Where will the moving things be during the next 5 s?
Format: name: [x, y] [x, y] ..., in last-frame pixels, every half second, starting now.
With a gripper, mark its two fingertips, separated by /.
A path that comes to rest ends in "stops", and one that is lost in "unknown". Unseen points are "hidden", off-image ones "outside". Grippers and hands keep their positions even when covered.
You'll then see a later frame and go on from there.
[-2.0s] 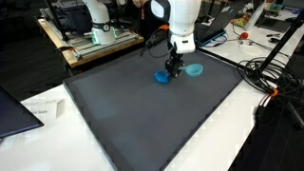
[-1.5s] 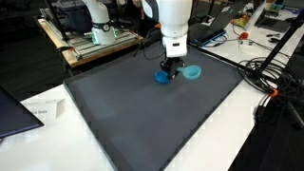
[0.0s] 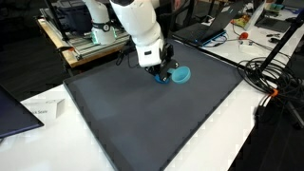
light blue plastic scoop: [180, 75] [175, 70] [173, 70] [172, 72] [177, 75] [183, 74] [189, 70] [192, 65] [191, 62] stops
gripper: [160, 75]/[168, 66] [156, 71]/[164, 62] [156, 73]/[163, 64] [156, 74]/[163, 66] [162, 80]/[168, 72] [166, 82]/[172, 73] [172, 81]/[177, 73] [175, 77]/[180, 70] [173, 76]/[178, 70] stops

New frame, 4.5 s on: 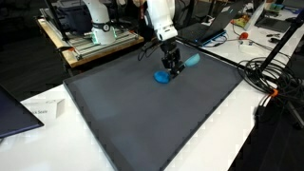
light blue plastic scoop: [191, 61] [192, 60] [192, 60] [195, 57] [197, 58] [197, 59] [197, 60] [198, 62] [197, 67] [197, 76] [197, 79]
gripper: [173, 74]/[178, 69] [174, 74]/[178, 69] [174, 73]/[178, 69] [176, 67]/[179, 65] [176, 65]/[179, 64] [179, 65]/[182, 64] [175, 65]/[178, 65] [176, 60]/[178, 61] [175, 63]/[178, 63] [174, 69]/[179, 69] [174, 70]/[179, 69]

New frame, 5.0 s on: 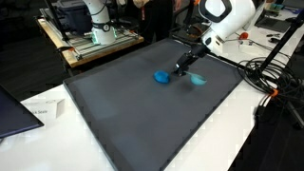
light blue plastic scoop: [197, 79] [195, 81] [196, 80] [191, 64] [183, 55] [173, 49] [169, 50] [165, 53] [163, 60] [161, 66] [160, 70]
gripper: [174, 70]/[179, 69] [172, 72]/[179, 70] [172, 71]/[178, 68] [168, 59]/[175, 55] [155, 46]/[160, 43] [151, 40]/[153, 39] [150, 41]/[151, 39] [148, 40]/[147, 39] [151, 48]/[148, 46] [150, 54]/[146, 52] [149, 58]/[145, 55]

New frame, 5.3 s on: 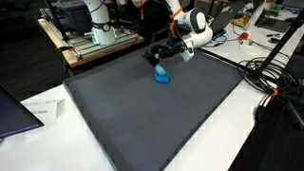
gripper: [150, 58]/[146, 55] [153, 57]/[148, 53] [154, 57]/[149, 53] [155, 58]/[150, 53] [156, 58]/[150, 53] stops

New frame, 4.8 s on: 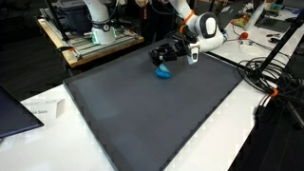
light blue plastic scoop: [164, 68] [164, 68] [164, 69] [165, 69] [167, 69] [171, 67] [173, 64] [175, 61] [177, 57] [179, 54] [184, 47]
gripper: [155, 58]/[152, 53] [154, 59]/[152, 53] [152, 60]/[152, 54] [153, 62]/[152, 55] [159, 61]/[157, 55] [162, 58]/[160, 52] [163, 54]/[161, 48] [165, 49]/[162, 44] [166, 46]/[163, 41] [165, 44]/[163, 38] [168, 38]/[167, 32]

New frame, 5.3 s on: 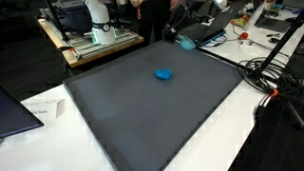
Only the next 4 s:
light blue plastic scoop: [186, 42] [171, 40] [165, 38] [167, 38] [172, 39] [181, 39] [184, 40] [187, 40] [190, 40]
gripper: [167, 35]/[166, 30] [150, 32]/[151, 27] [144, 38]/[144, 31] [146, 40]/[145, 33] [153, 42]/[151, 35] [165, 46]/[163, 40] [171, 47]/[169, 42] stops

